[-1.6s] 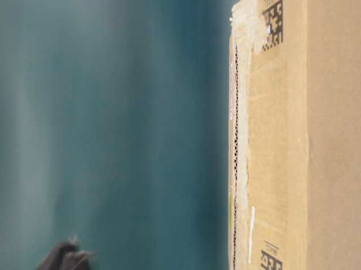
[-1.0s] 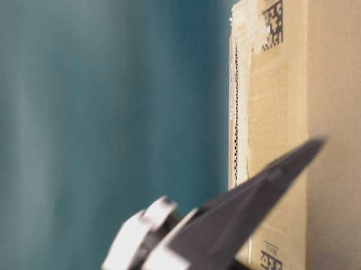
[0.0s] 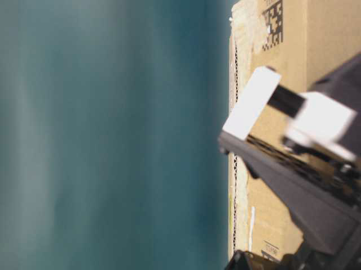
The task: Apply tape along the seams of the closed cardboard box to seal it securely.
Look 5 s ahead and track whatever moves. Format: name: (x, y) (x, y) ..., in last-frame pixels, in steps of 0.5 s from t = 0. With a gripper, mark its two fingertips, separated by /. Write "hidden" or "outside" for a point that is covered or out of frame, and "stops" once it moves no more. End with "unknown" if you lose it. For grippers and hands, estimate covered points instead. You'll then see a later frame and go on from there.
strip of tan tape: hidden hidden hidden hidden (162, 83) (192, 107) (227, 124) (235, 132) (235, 138) (237, 140) (239, 141)
left gripper: outside outside outside outside (126, 100)/(139, 96) (160, 121)/(170, 120) (201, 152)/(209, 155) (219, 164)/(223, 172) (230, 170)/(231, 184) (232, 171)/(234, 184) (233, 172)/(236, 184)

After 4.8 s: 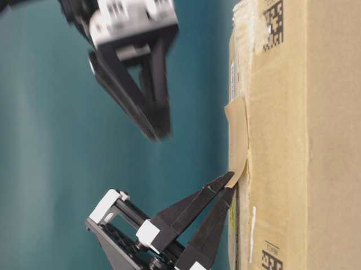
strip of tan tape: (238, 141) (240, 141) (246, 141) (251, 144) (254, 148) (256, 152) (258, 156) (258, 158) (258, 160) (253, 160) (246, 160)
left gripper: (233, 172)/(236, 184) (233, 172)/(236, 184) (237, 171)/(239, 186) (242, 174)/(247, 184) (242, 171)/(252, 186) (240, 166)/(256, 189) (239, 160)/(260, 193) (241, 167)/(262, 201) (238, 180)/(261, 216) (198, 191)/(223, 220) (136, 189)/(151, 197)
right gripper: (155, 140)/(165, 137) (223, 165)/(238, 167) (230, 163)/(244, 165) (236, 158)/(250, 159) (239, 157)/(253, 158) (242, 157)/(256, 159) (244, 157)/(258, 159) (245, 157)/(259, 159) (245, 156)/(259, 159) (238, 147)/(251, 148) (200, 136)/(207, 135)

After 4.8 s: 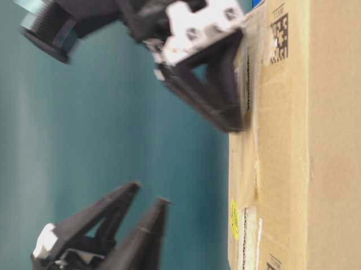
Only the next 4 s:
strip of tan tape: (247, 160) (245, 160) (247, 160) (255, 160) (258, 160) (247, 160) (261, 160) stops
left gripper: (139, 184)/(168, 201) (164, 184)/(171, 187) (218, 176)/(225, 179) (243, 184)/(249, 186) (249, 204)/(255, 207) (207, 178)/(216, 181) (261, 167)/(269, 171) (262, 185)/(270, 189) (263, 204)/(271, 207)
right gripper: (228, 132)/(239, 131) (192, 151)/(197, 150) (216, 165)/(221, 164) (239, 157)/(244, 156) (246, 128)/(251, 126) (202, 146)/(209, 144) (247, 175)/(253, 172) (252, 145)/(258, 143) (257, 114)/(263, 113)

